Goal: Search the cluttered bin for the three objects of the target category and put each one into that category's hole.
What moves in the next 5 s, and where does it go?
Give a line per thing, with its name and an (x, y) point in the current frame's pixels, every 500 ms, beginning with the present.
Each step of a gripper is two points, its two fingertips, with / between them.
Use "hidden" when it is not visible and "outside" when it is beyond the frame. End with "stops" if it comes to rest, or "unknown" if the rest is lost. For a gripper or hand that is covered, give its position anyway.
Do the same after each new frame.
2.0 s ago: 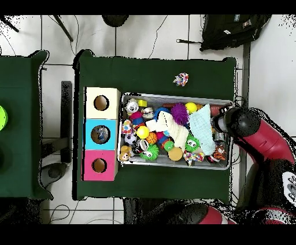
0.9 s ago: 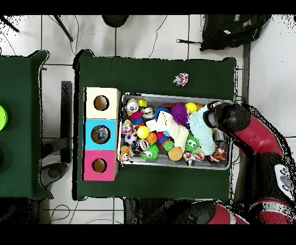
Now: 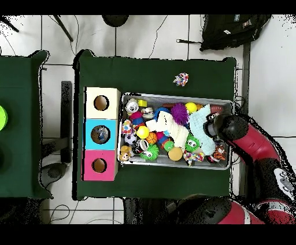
gripper: (211, 121)/(215, 129) (211, 123)/(214, 131) (213, 124)/(217, 132) (216, 125)/(220, 132) (219, 126)/(223, 134) (219, 125)/(224, 132) (220, 124)/(224, 131) (221, 123)/(225, 130) (225, 122)/(225, 122) (222, 123)/(222, 123) (220, 118)/(224, 125)

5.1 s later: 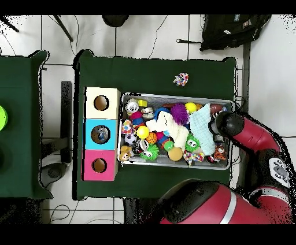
gripper: (220, 118)/(224, 125) (220, 118)/(225, 125) (222, 119)/(227, 126) (226, 117)/(231, 124) (228, 113)/(234, 120) (228, 113)/(234, 120) (229, 113)/(234, 120) (229, 113)/(233, 120) (227, 114)/(231, 121) (225, 116)/(229, 123) (219, 120)/(223, 127)

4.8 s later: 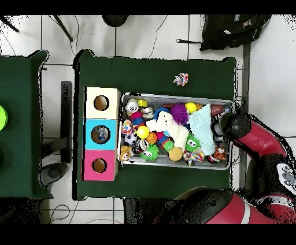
gripper: (221, 120)/(225, 127) (218, 120)/(222, 127) (218, 120)/(222, 127) (219, 121)/(222, 126) (219, 123)/(219, 123) (218, 121)/(220, 124) (216, 120)/(221, 127) (218, 120)/(223, 126) (222, 120)/(228, 126) stops

